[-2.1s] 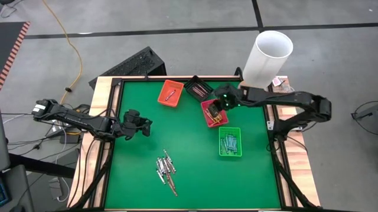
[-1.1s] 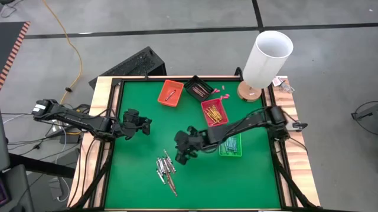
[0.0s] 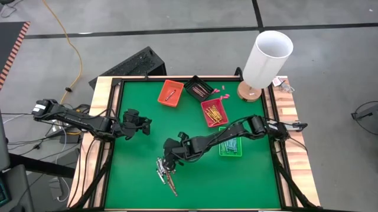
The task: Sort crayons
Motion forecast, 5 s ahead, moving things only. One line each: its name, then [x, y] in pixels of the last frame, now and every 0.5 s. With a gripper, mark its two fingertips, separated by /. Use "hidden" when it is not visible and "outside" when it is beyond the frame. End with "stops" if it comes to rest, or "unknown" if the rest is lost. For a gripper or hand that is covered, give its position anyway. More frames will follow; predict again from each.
robot's right gripper: [168, 151]/[169, 149] [165, 151]/[167, 148] [166, 155]/[167, 152] [171, 153]/[172, 150] [174, 152]/[174, 152] [174, 150]/[174, 150] [170, 130]/[170, 130] [171, 106]/[171, 106] [166, 85]/[166, 85] [169, 83]/[169, 83] [169, 91]/[169, 91]

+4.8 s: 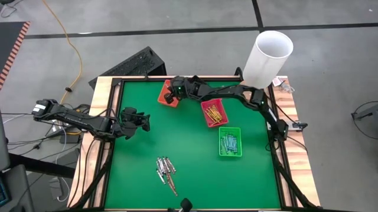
robot's right gripper: [169, 87]/[169, 87] [170, 90]/[170, 90] [170, 90]/[170, 89] [170, 90]/[171, 89] [169, 91]/[171, 89] [166, 93]/[169, 90] [166, 129]/[168, 125] [165, 153]/[167, 148] [170, 164]/[171, 159] stops

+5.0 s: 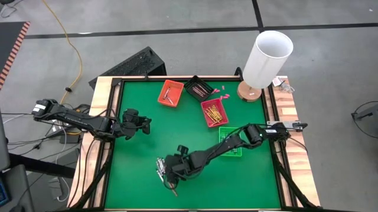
robot's right gripper: [169, 165]/[171, 160] [173, 158]/[175, 153] [183, 150]/[184, 145] [193, 134]/[194, 130] [196, 135]/[197, 131] [194, 137]/[196, 132] [191, 140]/[192, 136] [191, 151]/[192, 146] [192, 154]/[193, 150] [192, 152]/[193, 150] [193, 150]/[193, 150]

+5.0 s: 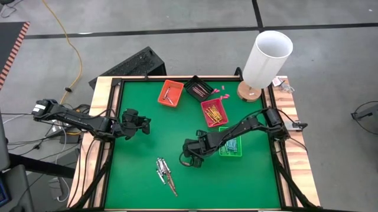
robot's right gripper: [193, 150]/[193, 150] [186, 144]/[186, 144] [176, 125]/[176, 125] [167, 98]/[167, 98] [169, 83]/[169, 83] [167, 88]/[167, 88] [169, 93]/[169, 93] [170, 95]/[170, 95] [169, 95]/[171, 94] [169, 96]/[170, 94] [179, 139]/[180, 136]

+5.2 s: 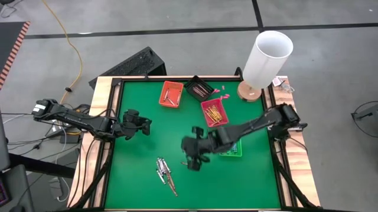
robot's right gripper: [184, 151]/[184, 148] [191, 161]/[191, 159] [191, 163]/[192, 161] [187, 167]/[187, 165] [186, 165]/[187, 163] [186, 167]/[187, 164] [187, 167]/[187, 165] [189, 168]/[189, 166] [189, 165]/[189, 165] [184, 148]/[184, 148] [186, 126]/[186, 126]

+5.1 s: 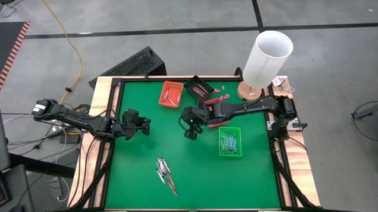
robot's left gripper: [147, 118]/[151, 120] [146, 116]/[151, 118] [145, 113]/[150, 115] [144, 113]/[149, 115] [144, 112]/[149, 114] [144, 112]/[149, 114] [145, 113]/[150, 115] [146, 113]/[151, 116] [150, 115]/[154, 118] [154, 119]/[158, 122] [155, 119]/[158, 123]
robot's right gripper: [186, 121]/[186, 121] [191, 92]/[191, 92] [196, 76]/[196, 76] [198, 86]/[198, 86] [199, 88]/[199, 88] [198, 90]/[199, 88] [196, 88]/[197, 87] [192, 87]/[194, 85] [184, 114]/[184, 112] [176, 160]/[176, 157] [171, 178]/[171, 175]

